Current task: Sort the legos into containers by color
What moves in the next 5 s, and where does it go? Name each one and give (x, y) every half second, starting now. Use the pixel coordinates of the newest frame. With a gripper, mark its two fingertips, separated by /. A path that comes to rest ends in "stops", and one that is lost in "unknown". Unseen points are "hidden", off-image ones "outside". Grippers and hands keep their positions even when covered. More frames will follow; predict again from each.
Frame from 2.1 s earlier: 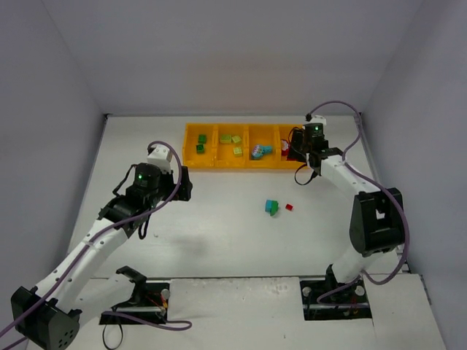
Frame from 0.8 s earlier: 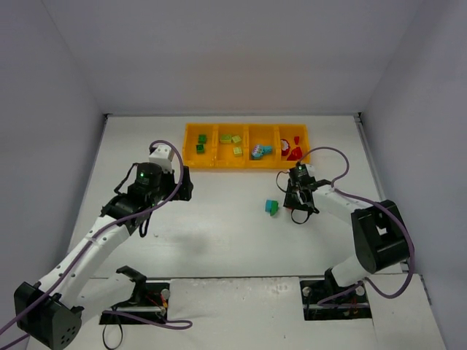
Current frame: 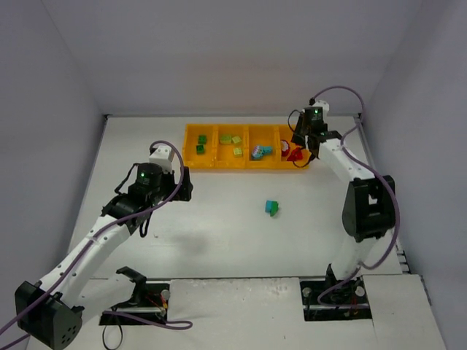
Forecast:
green sloped lego brick: (274, 208) (274, 208) (274, 208) (274, 208) hidden hidden hidden (266, 182) (263, 181) stops
teal square lego brick: (269, 206) (269, 206) (269, 206) (269, 206) (269, 206) (268, 206) (267, 203) (261, 187) (256, 182) stops
robot's left gripper: (166, 183)/(191, 185) (164, 182)/(189, 184) (164, 183)/(189, 184) (166, 184)/(191, 186) (167, 184)/(192, 187) (168, 185)/(193, 187) (168, 184)/(192, 185) (199, 177)/(219, 177) (233, 173)/(251, 174) (245, 175)/(259, 177) (252, 178)/(257, 179)
robot's right gripper: (294, 137)/(298, 139) (289, 138)/(300, 140) (269, 195)/(283, 195) (266, 208)/(278, 208) (268, 212)/(278, 213) (269, 213)/(276, 213) (271, 213)/(273, 213) (264, 193)/(267, 192) (259, 189)/(261, 189) (255, 190)/(257, 189) (253, 190)/(255, 190)

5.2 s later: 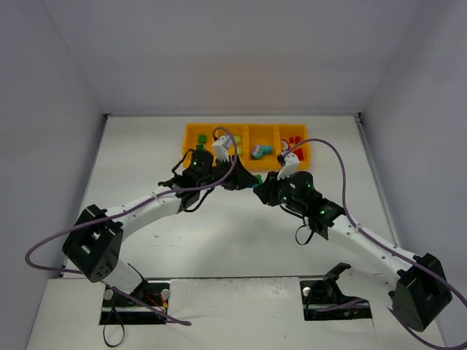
green sloped lego brick: (259, 181) (259, 183) (256, 167) (252, 148) (244, 135) (210, 136) (196, 143) (193, 157) (193, 157) hidden hidden
teal square lego brick: (254, 183) (250, 188) (223, 187) (193, 183) (184, 194) (176, 199) (169, 202) (170, 200) (187, 181) (204, 159) (213, 152)
robot's left gripper: (254, 179)/(258, 179) (251, 183)/(254, 184) (218, 179)/(222, 179) (189, 180)/(194, 180) (181, 189)/(186, 188) (170, 195)/(176, 195) (162, 199)/(168, 198) (162, 199)/(167, 198) (186, 176)/(190, 175) (205, 155)/(208, 152) (214, 148)/(216, 146)
robot's right gripper: (253, 191)/(256, 190) (256, 191)/(258, 191) (254, 187)/(257, 187) (252, 154)/(254, 154) (250, 142)/(252, 142) (204, 142)/(206, 141) (194, 142)/(199, 138) (193, 142)/(200, 137) (209, 157)/(217, 148) (217, 166)/(225, 156) (215, 166)/(223, 156)

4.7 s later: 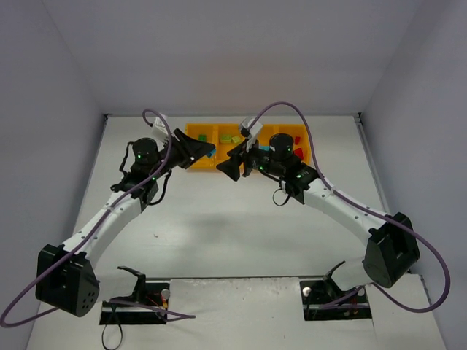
teal square lego brick: (210, 152) (215, 152) hidden hidden (226, 155) hidden hidden (257, 141) stops
robot's left gripper: (210, 148)/(213, 146) (217, 150)/(219, 147) (222, 150)/(225, 148) (222, 150)/(224, 147) (204, 154)/(216, 146) (151, 168)/(173, 163) (139, 193)/(162, 188) (137, 193)/(161, 188) (132, 193)/(159, 188) (115, 181)/(144, 174) (111, 188)/(141, 181)
robot's right gripper: (216, 167)/(224, 156) (214, 162)/(222, 152) (212, 160)/(218, 153) (215, 156)/(218, 153) (221, 161)/(224, 158) (251, 143)/(255, 143) (250, 138)/(259, 138) (268, 124)/(292, 125) (328, 141)/(358, 147) (329, 157)/(360, 161) (330, 165)/(361, 168)

